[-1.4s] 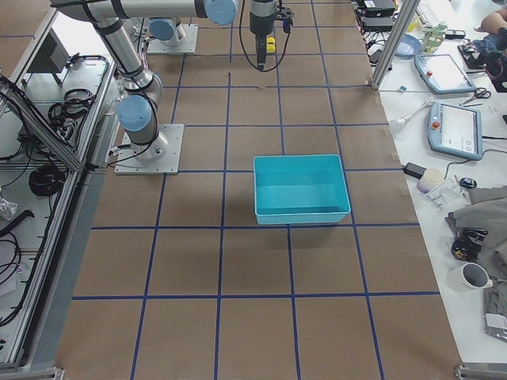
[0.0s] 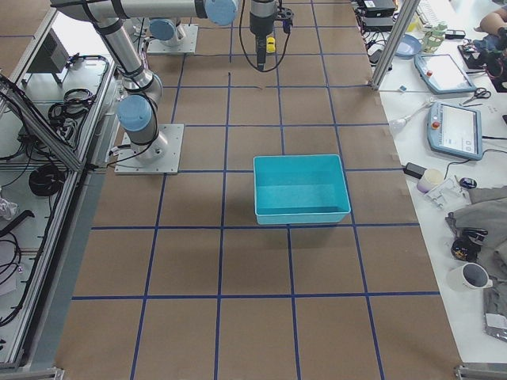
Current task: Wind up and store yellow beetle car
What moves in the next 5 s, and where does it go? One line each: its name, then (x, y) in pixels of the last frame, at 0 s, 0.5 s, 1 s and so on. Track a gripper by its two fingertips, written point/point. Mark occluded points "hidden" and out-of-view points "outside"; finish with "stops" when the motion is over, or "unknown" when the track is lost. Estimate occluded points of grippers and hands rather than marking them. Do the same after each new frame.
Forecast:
robot's left gripper: outside outside outside outside outside (275, 1)/(264, 8) (274, 22)/(259, 25) (276, 33)/(259, 33) (278, 37)/(263, 37) (278, 40)/(264, 39) (276, 42)/(264, 41)

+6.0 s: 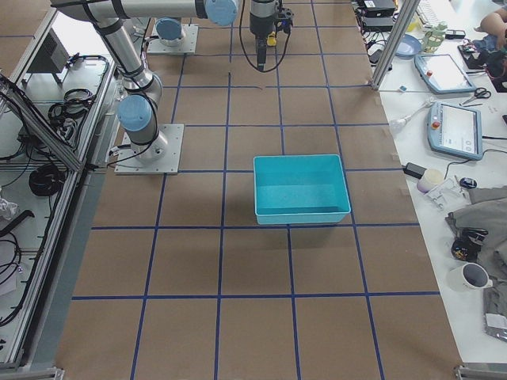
robot's left gripper: (274, 36)/(266, 36) (271, 34)/(264, 34) (270, 29)/(263, 29) (269, 24)/(262, 24) (267, 20)/(260, 20) (268, 19)/(260, 19) (272, 17)/(258, 16) (272, 17)/(258, 17) (272, 17)/(257, 17) (274, 18)/(261, 18) (277, 14)/(264, 15)

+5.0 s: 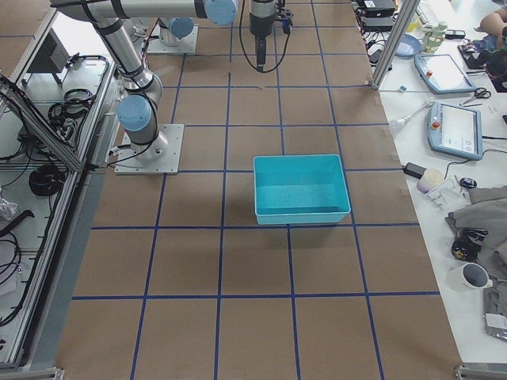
robot's left gripper: (277, 14)/(264, 15) (270, 13)/(257, 13) (271, 13)/(257, 13) (273, 19)/(259, 18) (273, 21)/(258, 19) (273, 22)/(261, 20) (272, 19)/(265, 18) (278, 23)/(271, 23) (276, 36)/(269, 36) (274, 45)/(266, 45) (273, 48)/(265, 47)

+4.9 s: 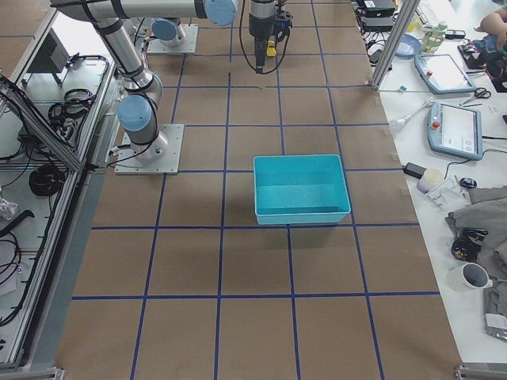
yellow beetle toy car: (271, 48) (271, 47) (271, 45) (271, 43) (271, 42) (270, 40) (272, 54) (276, 81) (280, 107) (282, 121) (284, 130)
robot's left gripper: (273, 47)/(265, 47) (273, 48)/(265, 48) (273, 45)/(266, 45) (272, 41)/(264, 41) (272, 38)/(264, 38) (272, 37)/(264, 37) (276, 34)/(261, 34) (278, 31)/(263, 32) (284, 18)/(268, 21) (283, 3)/(274, 11) outside
robot's right gripper: (258, 58)/(259, 73) (258, 58)/(259, 73) (258, 56)/(259, 72) (262, 57)/(262, 72) (263, 57)/(264, 72) (263, 57)/(264, 72) (263, 57)/(264, 73) (263, 59)/(264, 75) (264, 64)/(266, 79) (265, 69)/(273, 84) (268, 84)/(285, 96)

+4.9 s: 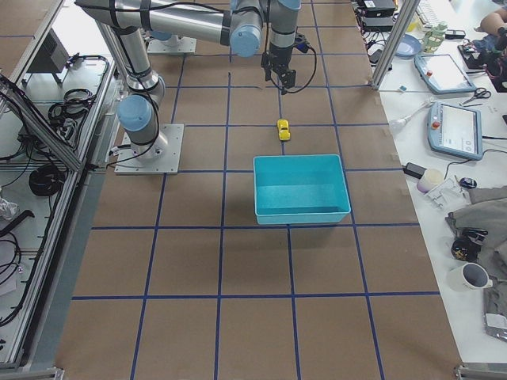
yellow beetle toy car: (284, 130) (284, 130) (284, 130) (284, 130) (284, 130) (286, 129) (291, 127) (305, 123) (312, 132) (309, 164) (306, 183)
robot's left gripper: outside/(275, 3) outside stops
robot's right gripper: (268, 82)/(283, 95) (274, 100)/(295, 107) (272, 116)/(293, 116) (274, 122)/(294, 122) (275, 127)/(294, 127) (278, 129)/(290, 129) (283, 125)/(293, 126) (302, 111)/(313, 111) (306, 133)/(318, 134) (300, 167)/(312, 168) (296, 185)/(307, 185)

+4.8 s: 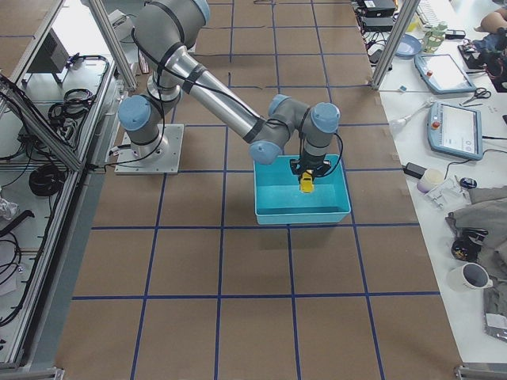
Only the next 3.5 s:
yellow beetle toy car: (307, 181) (305, 185) (303, 189) stops
robot's right gripper: (298, 179)/(310, 180) (293, 188)/(304, 189) (290, 182)/(314, 185) (287, 159)/(310, 169) (280, 123)/(290, 142) (285, 84)/(286, 102) (279, 60)/(278, 76) (274, 57)/(273, 73)

